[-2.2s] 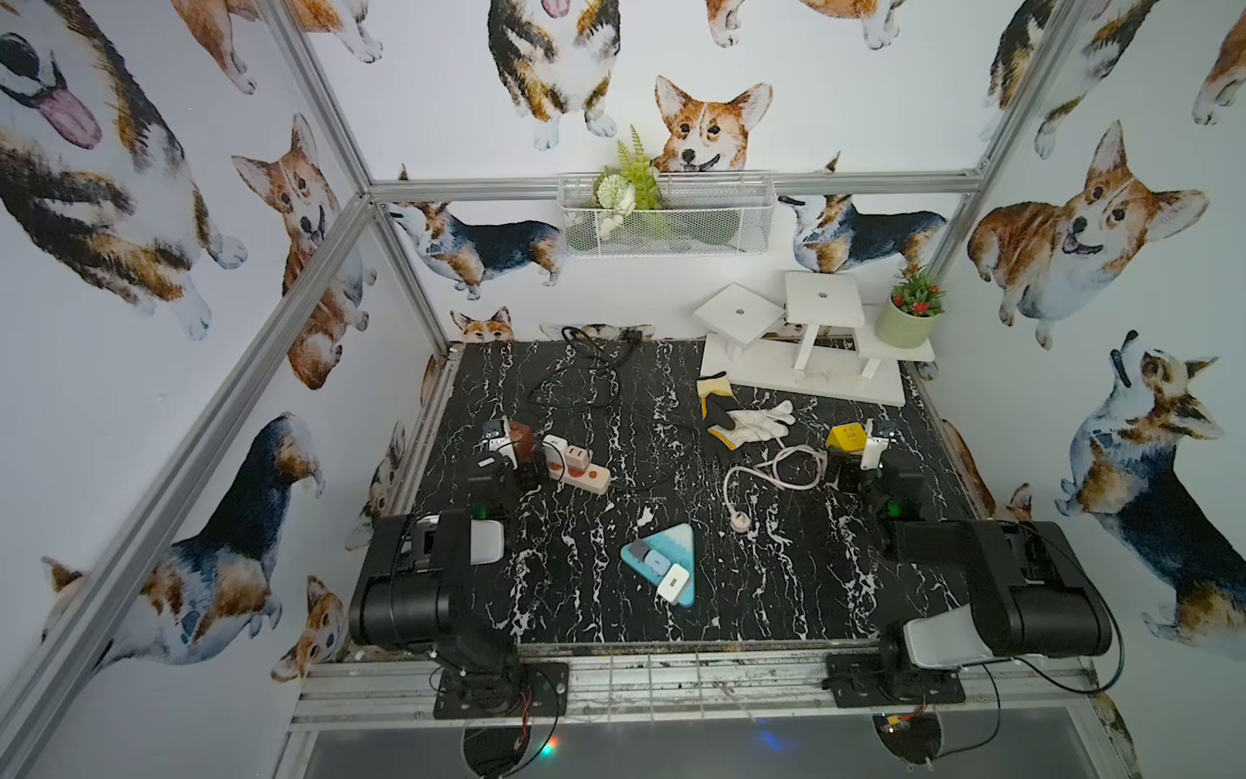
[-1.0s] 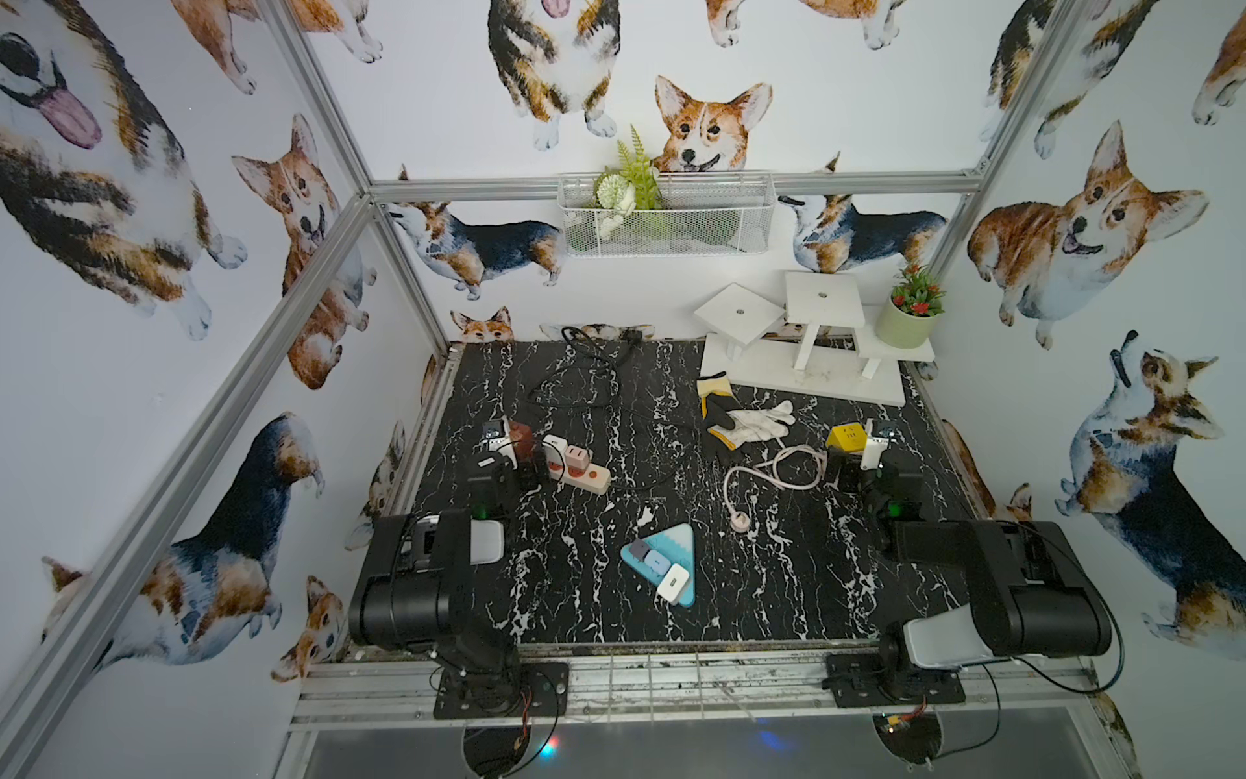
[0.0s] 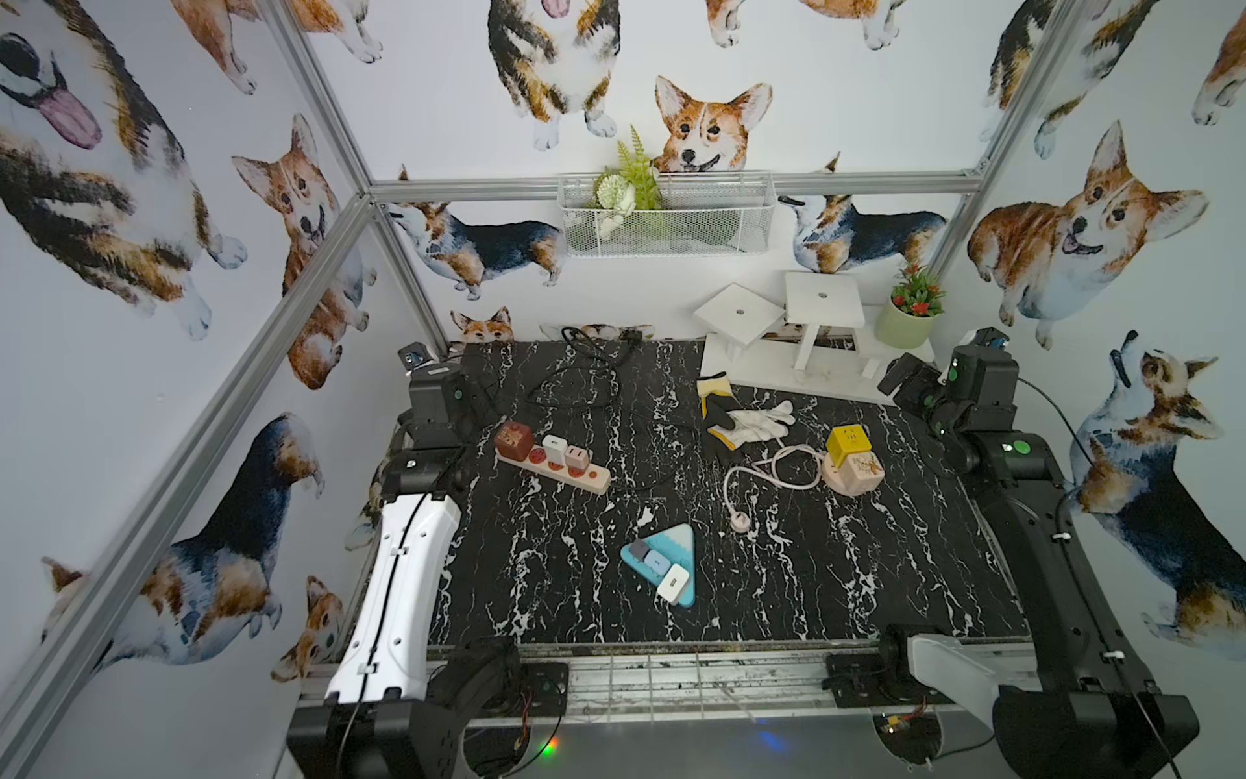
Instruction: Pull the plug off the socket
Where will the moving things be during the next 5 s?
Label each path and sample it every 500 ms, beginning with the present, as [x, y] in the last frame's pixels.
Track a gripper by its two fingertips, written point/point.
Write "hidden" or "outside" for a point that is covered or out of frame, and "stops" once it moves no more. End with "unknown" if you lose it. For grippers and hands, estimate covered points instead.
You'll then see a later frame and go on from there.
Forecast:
dark gray plug: [641, 551] [641, 551] [641, 551] [641, 551] [636, 553] [633, 556] [631, 560] [628, 563] [627, 565] [625, 569] [623, 576]
left gripper: [479, 397]/[495, 409] [522, 452]/[551, 430] [582, 510]/[611, 489] [600, 536]/[629, 518] [609, 546]/[640, 527] [607, 543]/[639, 523] [603, 538]/[634, 517] [611, 551]/[641, 523] [612, 557]/[642, 527] stops
right gripper: [882, 389]/[903, 370] [845, 450]/[860, 432] [749, 502]/[763, 479] [691, 529]/[703, 506] [667, 535]/[676, 515] [665, 536]/[671, 516] [666, 536]/[670, 516] [659, 538]/[663, 518] [676, 522]/[682, 502] [675, 523]/[681, 505] [650, 543]/[654, 528]

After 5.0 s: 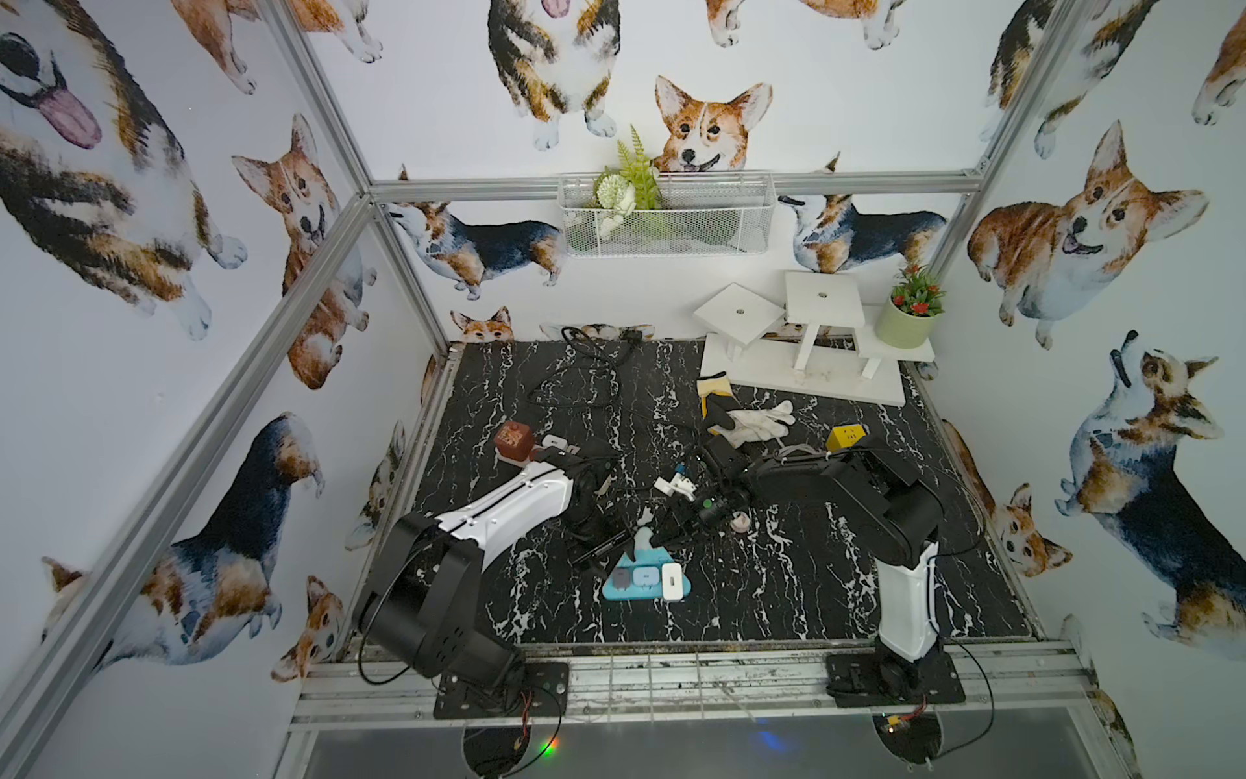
teal triangular socket: [646, 571] [636, 576] [618, 580] [609, 580] [609, 580] [612, 576] [630, 550] [662, 508] [666, 516] stops
dark gray plug: [623, 576] [612, 578] [591, 581] [582, 584] [582, 584] [584, 579] [600, 548] [631, 504] [632, 509] stops
light blue plug: [646, 576] [636, 579] [616, 584] [605, 588] [605, 588] [607, 583] [622, 555] [650, 516] stops
white plug: [672, 582] [662, 587] [641, 594] [631, 598] [631, 598] [632, 594] [644, 569] [670, 534] [666, 540] stops
left gripper: [605, 559]/[635, 534] [605, 547]/[636, 527] [596, 522]/[628, 502] [577, 541]/[609, 516] [563, 585]/[590, 556] [575, 589]/[592, 569] [593, 558]/[608, 538] [625, 514]/[639, 495] [625, 518]/[640, 500] stops
right gripper: [650, 543]/[654, 528] [648, 547]/[651, 529] [662, 526]/[667, 506] [676, 511]/[682, 491] [682, 513]/[690, 492] [683, 518]/[689, 497] [672, 519]/[680, 497] [670, 504]/[683, 483] [672, 507]/[685, 488] stops

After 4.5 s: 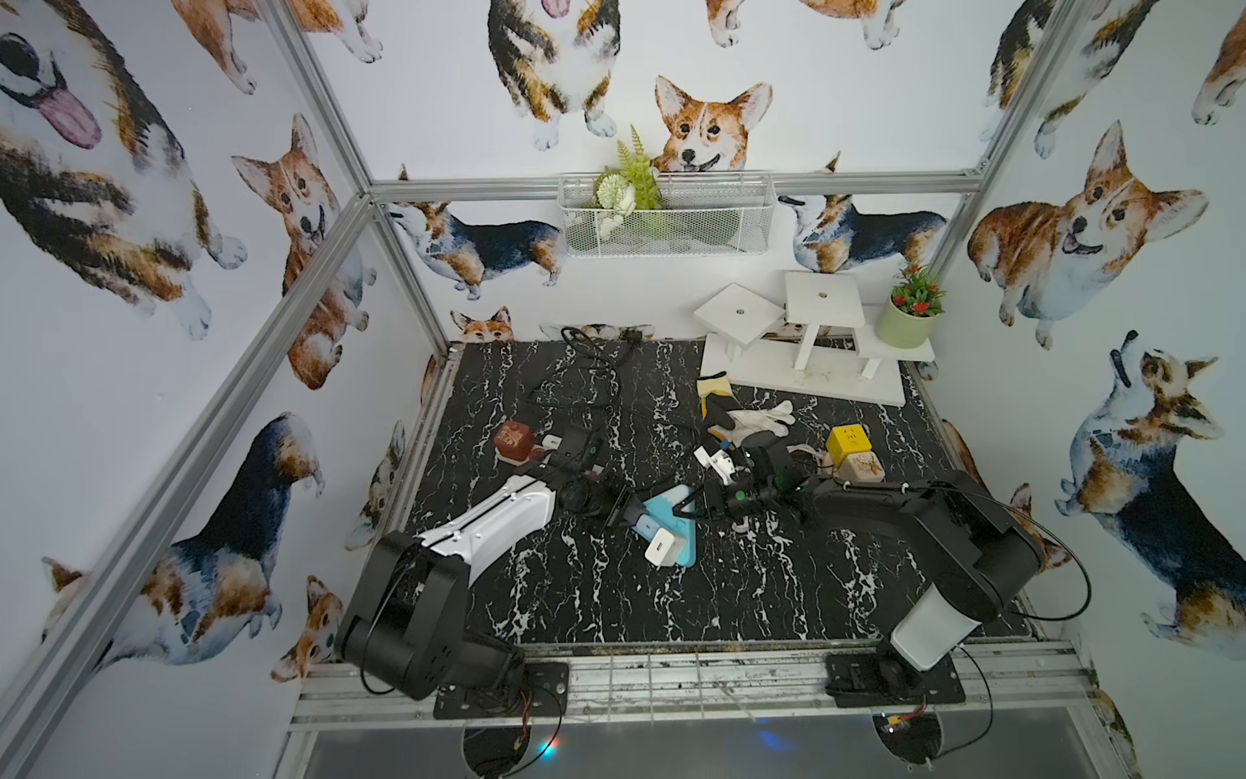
dark gray plug: [633, 514] [625, 513] [617, 512] [592, 531] [577, 539] stops
light blue plug: [646, 528] [650, 523] [653, 519] [653, 516] [649, 518] [646, 518] [644, 519] [648, 519] [633, 519] [586, 523] [539, 526]
left gripper: [625, 522]/[641, 504] [617, 521]/[633, 504] [609, 520]/[625, 503] [583, 529]/[607, 510] [587, 510]/[613, 484] [609, 513]/[634, 488] [628, 522]/[649, 501] [638, 523]/[653, 506] [624, 521]/[640, 507] [577, 520]/[593, 507] [530, 518]/[547, 508]

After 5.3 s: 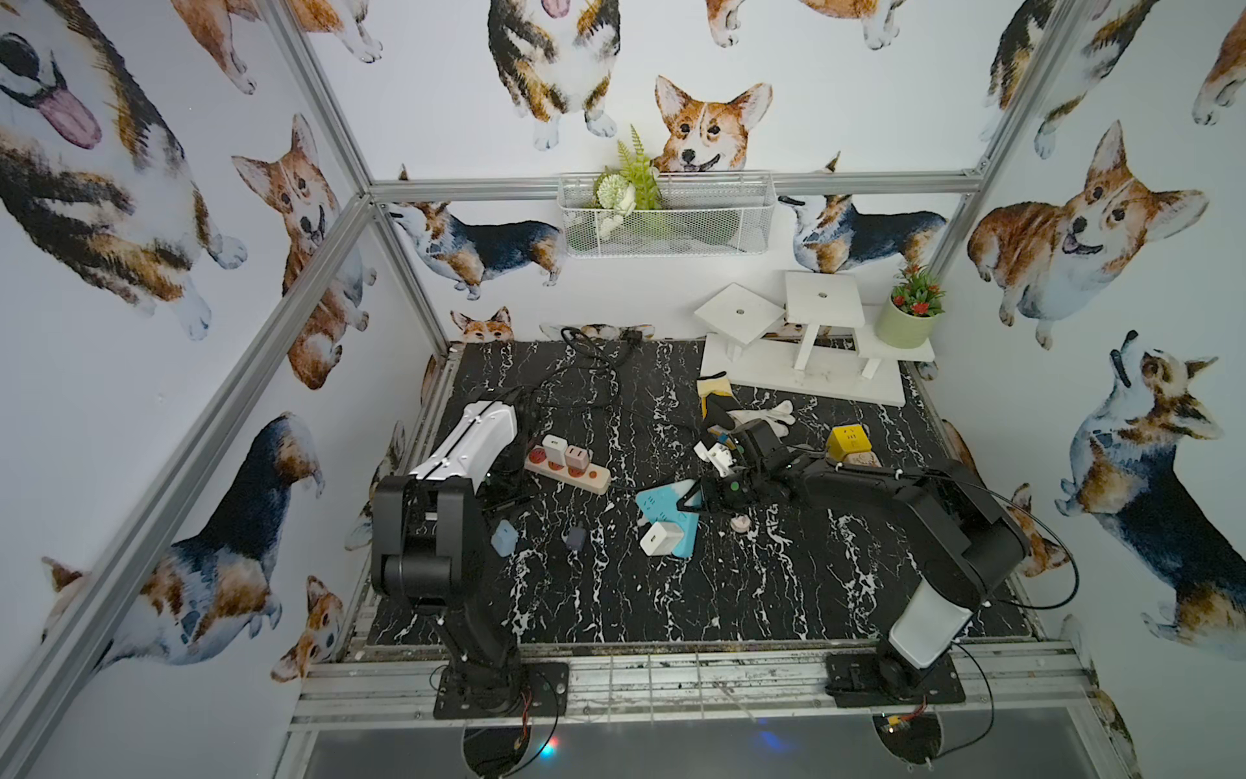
white plug: [660, 539] [660, 539] [661, 539] [658, 536] [656, 534] [655, 534] [654, 534] [648, 528] [642, 523] [640, 550] [638, 579]
left gripper: [495, 528]/[516, 520] [501, 528]/[537, 516] [508, 517]/[549, 499] [581, 506]/[611, 484] [636, 526]/[657, 502] [643, 542]/[662, 518] [648, 543]/[662, 522] [640, 537]/[656, 517] [632, 531]/[650, 511] [632, 553]/[649, 538] [632, 576]/[651, 565]

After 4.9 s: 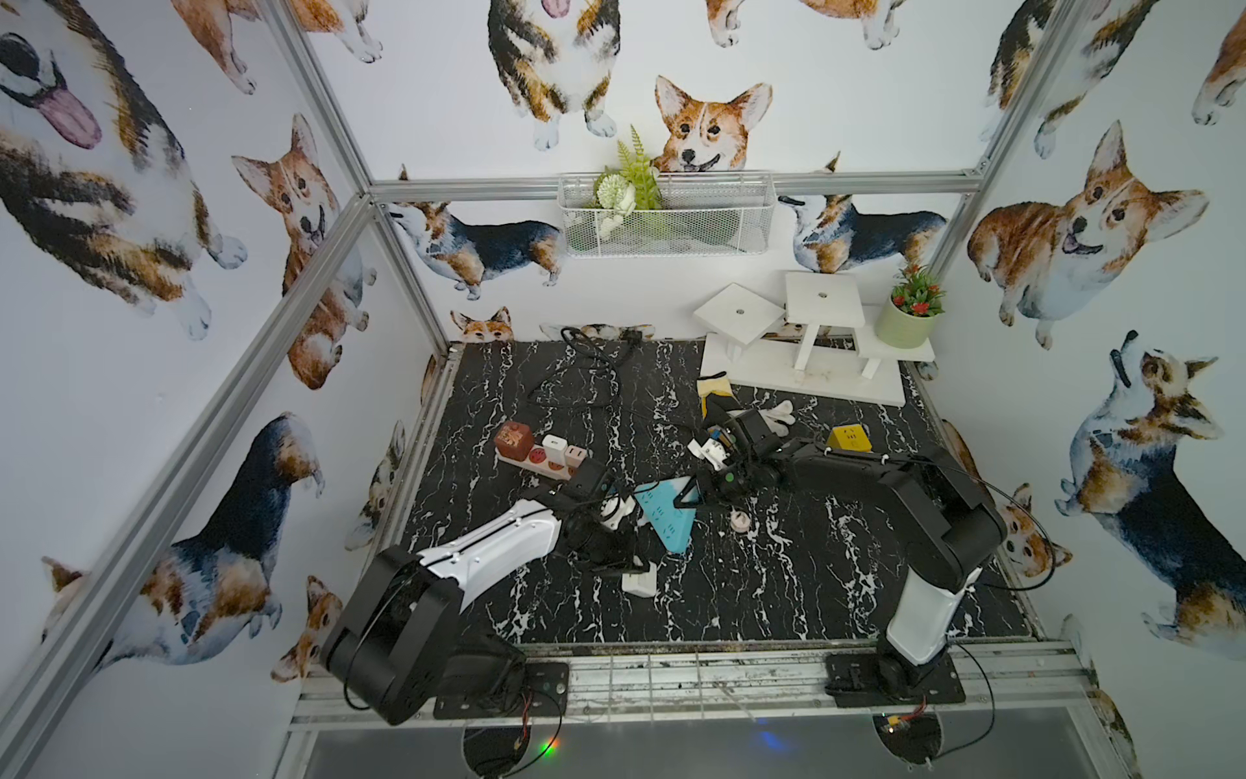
round pink socket with cord: [849, 473] [849, 473] [849, 473] [849, 473] [849, 473] [849, 473] [849, 473] [835, 474] [822, 474] stops
pink cube plug: hidden hidden hidden hidden hidden [862, 469] [862, 469] [848, 473] [836, 475] stops
left gripper: [633, 576]/[650, 565] [627, 576]/[652, 565] [615, 528]/[633, 502] [568, 487]/[590, 467] [628, 457]/[646, 430] [687, 427]/[702, 393] [708, 415]/[724, 378] [732, 422]/[749, 394] [765, 441]/[780, 420] [785, 457]/[800, 442] [791, 465]/[804, 453]
right gripper: [676, 504]/[689, 487] [674, 504]/[687, 487] [679, 512]/[693, 495] [713, 489]/[720, 465] [767, 481]/[771, 454] [821, 473]/[823, 443] [842, 466]/[842, 435] [831, 464]/[834, 431] [820, 462]/[828, 429] stops

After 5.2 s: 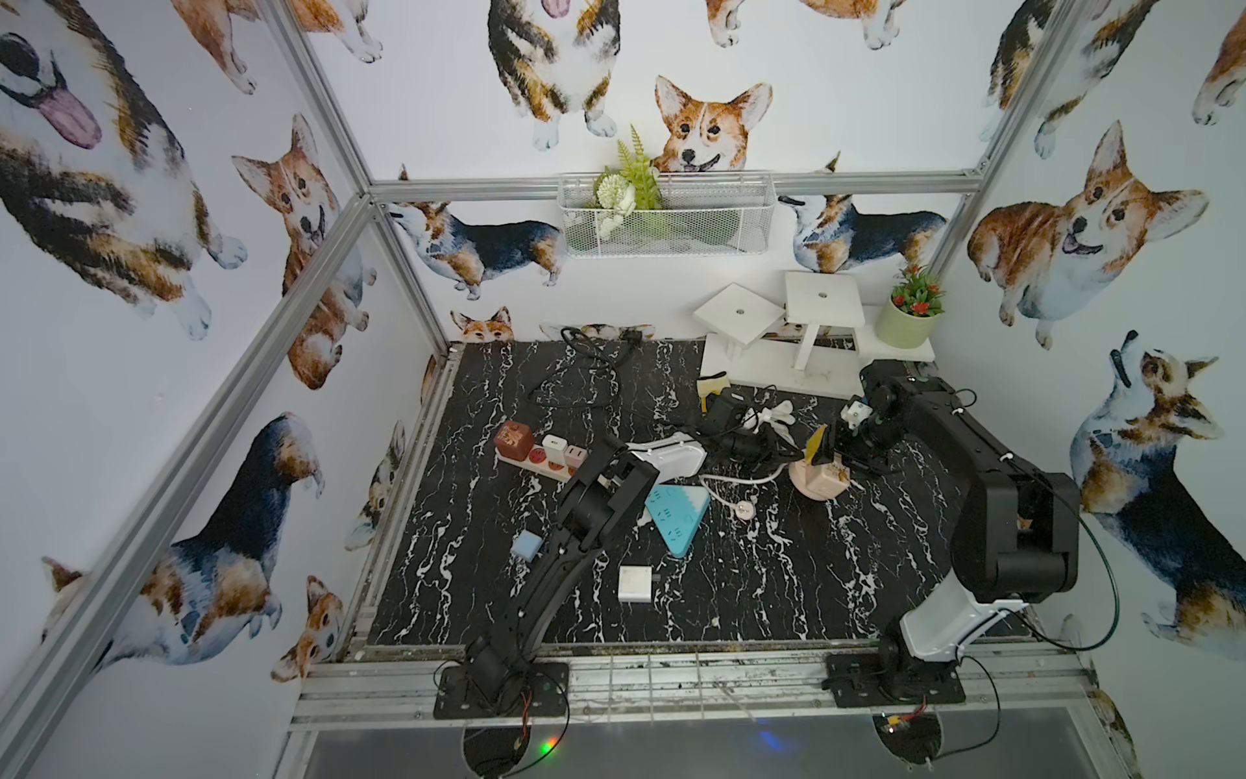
pink cube plug: [829, 477] [823, 483] [823, 481] [823, 480] [828, 475] [831, 473] [837, 491] [841, 510] [844, 510] [852, 499] [857, 493]
right gripper: [816, 464]/[827, 432] [810, 471]/[831, 448] [808, 476]/[830, 452] [805, 480]/[828, 457] [808, 479]/[832, 456] [811, 479]/[835, 457] [818, 491]/[847, 485] [824, 502]/[857, 515] [824, 487]/[857, 506] [825, 454]/[857, 476] [814, 436]/[845, 458]

